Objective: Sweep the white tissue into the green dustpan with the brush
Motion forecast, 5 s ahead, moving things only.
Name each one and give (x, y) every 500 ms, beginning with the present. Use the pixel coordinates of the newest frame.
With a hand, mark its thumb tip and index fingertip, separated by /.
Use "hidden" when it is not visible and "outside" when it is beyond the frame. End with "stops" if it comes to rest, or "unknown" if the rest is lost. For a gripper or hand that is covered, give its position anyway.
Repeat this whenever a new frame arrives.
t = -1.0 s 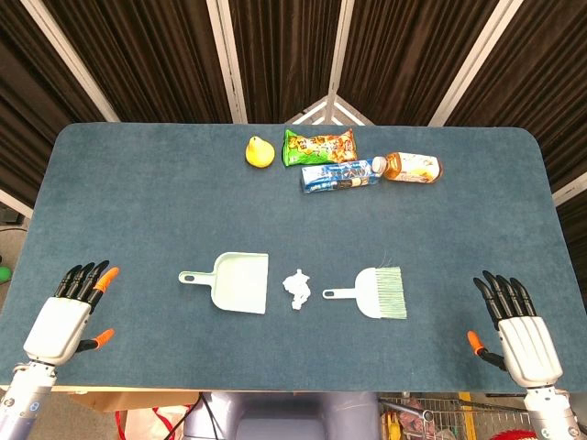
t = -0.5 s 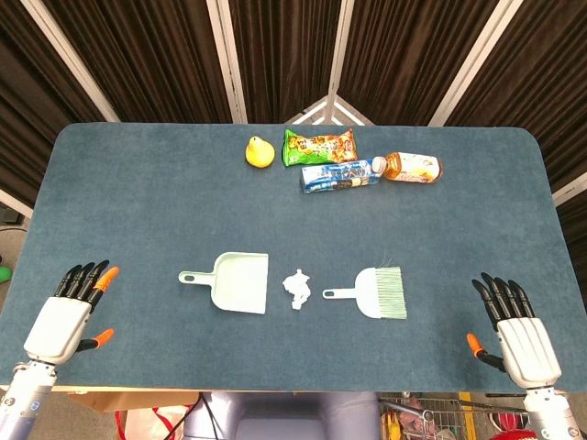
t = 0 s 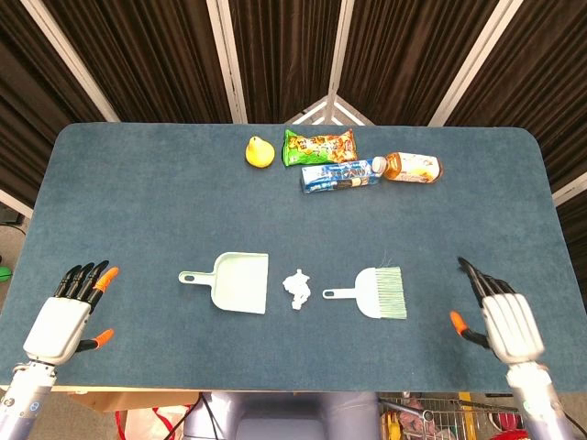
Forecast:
green hand brush: (373, 293) (373, 293) (373, 293) (373, 293) (375, 293) (365, 290) (355, 273) (362, 268) (364, 269) stops
left robot hand: (113, 331)/(117, 269) (113, 332)/(118, 269) (112, 331)/(117, 268) (111, 331)/(116, 268) (112, 331)/(117, 268) (111, 332)/(117, 269) (133, 325)/(148, 263) (160, 294)/(177, 244) (176, 288)/(187, 250) (191, 286)/(201, 256) (193, 286)/(203, 256)
right robot hand: (452, 313)/(459, 258) (390, 290)/(386, 264) (355, 298)/(351, 275) (343, 303)/(340, 283) (344, 304)/(343, 288) (338, 294)/(338, 280) (345, 268)/(349, 251) (355, 260)/(360, 244) (359, 260)/(362, 244) (361, 262)/(365, 246) (360, 268)/(363, 250)

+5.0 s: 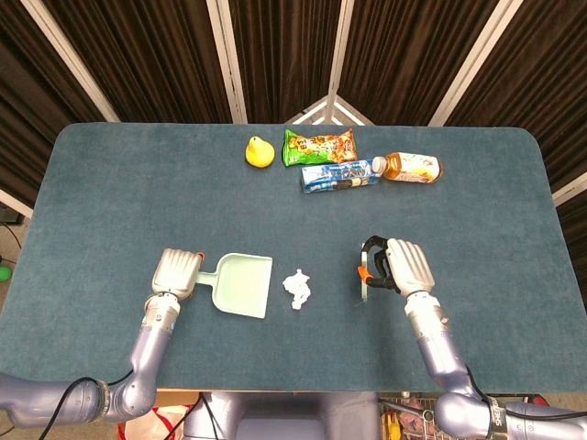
green dustpan: (236, 285) (244, 286) (258, 289) (262, 290) (262, 291) (268, 293) stops
green hand brush: (364, 272) (354, 282) (326, 295) (277, 297) (316, 264) (322, 291) (293, 296) (315, 270) (353, 256) (392, 249) (376, 281)
crumpled white tissue: (297, 289) (297, 289) (297, 288) (267, 286) (265, 285) (274, 289) stops
left robot hand: (193, 286)/(203, 256) (202, 289)/(212, 258) (217, 291)/(226, 260) (222, 292)/(232, 261) (221, 293)/(230, 261) (227, 296)/(237, 263) (228, 298)/(238, 264) (226, 302)/(235, 255) (213, 291)/(223, 231) (188, 290)/(195, 228) (163, 309)/(169, 245)
right robot hand: (360, 268)/(363, 250) (349, 280)/(351, 263) (313, 293)/(316, 277) (271, 293)/(274, 274) (310, 260)/(315, 242) (310, 290)/(312, 273) (285, 291)/(288, 273) (313, 264)/(316, 245) (355, 252)/(359, 237) (397, 253)/(398, 231) (383, 287)/(382, 236)

